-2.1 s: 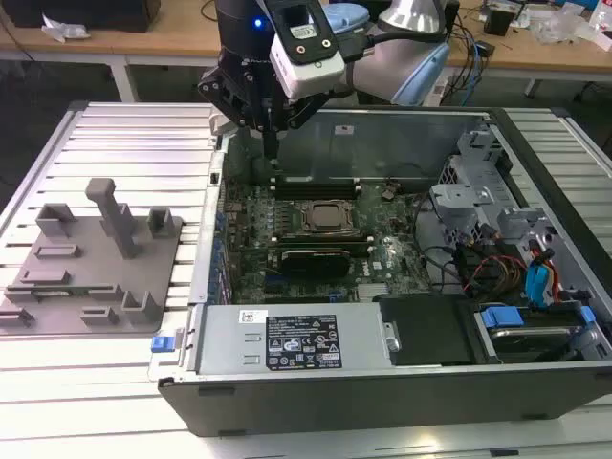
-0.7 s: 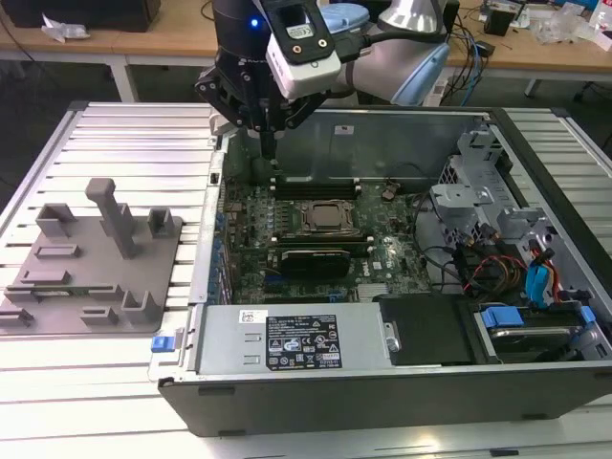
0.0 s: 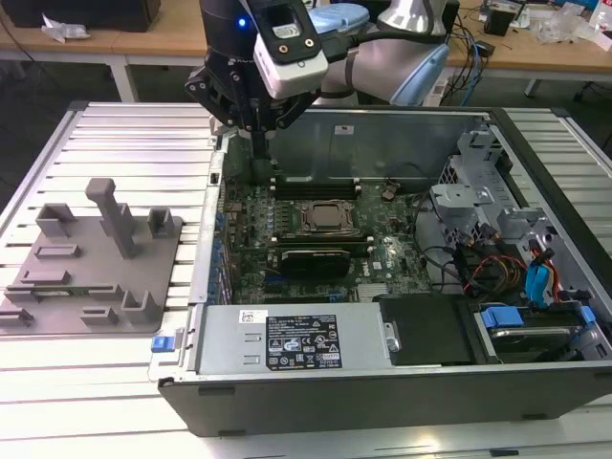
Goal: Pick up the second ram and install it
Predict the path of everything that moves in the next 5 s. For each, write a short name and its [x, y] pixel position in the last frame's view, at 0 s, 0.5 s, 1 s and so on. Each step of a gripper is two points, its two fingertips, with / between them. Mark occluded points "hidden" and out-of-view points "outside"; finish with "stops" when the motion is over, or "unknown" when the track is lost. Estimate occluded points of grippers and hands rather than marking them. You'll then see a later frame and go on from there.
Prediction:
gripper: [256, 172]/[256, 172] [248, 172]/[248, 172] [236, 172]/[236, 172] [227, 172]/[227, 172] [212, 173]/[212, 173] [204, 173]/[204, 173] [194, 173]/[194, 173] [188, 173]/[188, 173] [180, 173]/[180, 173] [170, 174]/[170, 174] [161, 174]/[161, 174]

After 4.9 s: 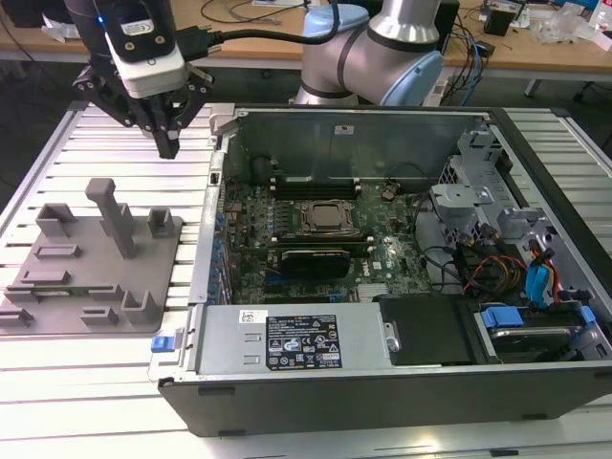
gripper: [162, 174]/[162, 174] [153, 174]/[153, 174] [144, 174]/[144, 174] [128, 175]/[128, 175] [118, 175]/[118, 175] [111, 178]/[111, 178] [103, 179]/[103, 179] [94, 179]/[94, 179] [85, 180]/[85, 180] [73, 181]/[73, 181] [61, 183]/[61, 183]

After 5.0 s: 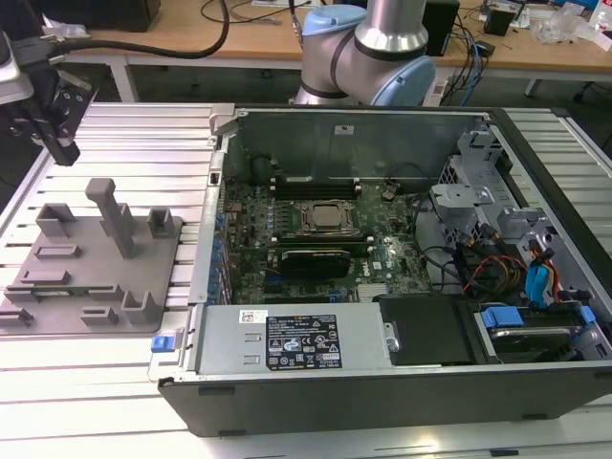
gripper: [61, 183]/[61, 183] [52, 187]/[52, 187] [45, 190]/[45, 190] [39, 192]/[39, 192] [33, 194]/[33, 194] [30, 199]/[30, 199] [29, 205]/[29, 205] [30, 207]/[30, 207] [32, 214]/[32, 214] [32, 223]/[32, 223] [36, 237]/[36, 237]

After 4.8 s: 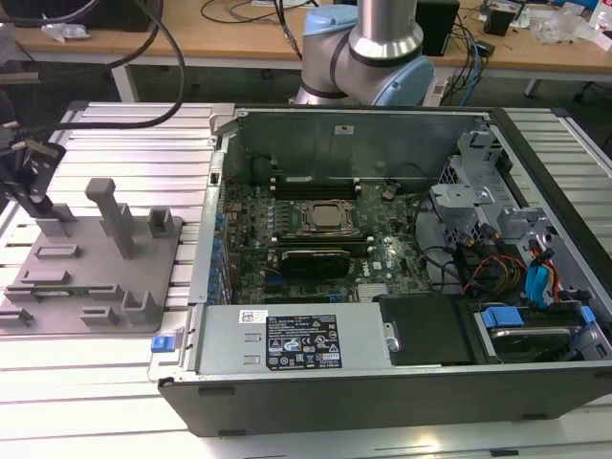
gripper: [34, 232]/[34, 232] [39, 242]/[39, 242] stops

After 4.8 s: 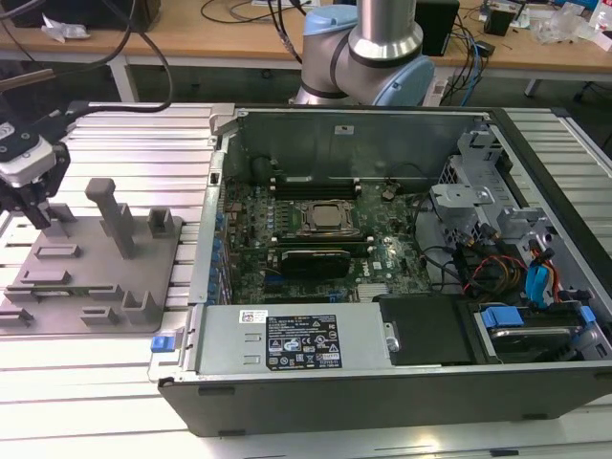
gripper: [36, 245]/[36, 245] [36, 245]/[36, 245] [35, 246]/[35, 246] [35, 247]/[35, 247] [34, 248]/[34, 248] [34, 249]/[34, 249] [34, 250]/[34, 250] [33, 251]/[33, 251] [33, 255]/[33, 255] [31, 257]/[31, 257] [27, 258]/[27, 258]

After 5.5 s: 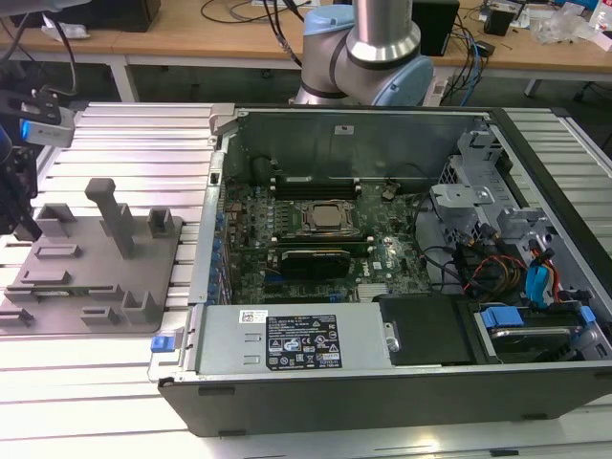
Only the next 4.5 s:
gripper: [24, 258]/[24, 258] [21, 259]/[21, 259] [21, 262]/[21, 262] [22, 268]/[22, 268] [24, 284]/[24, 284] [27, 295]/[27, 295] [34, 299]/[34, 299] [38, 302]/[38, 302] [39, 304]/[39, 304] [40, 300]/[38, 307]

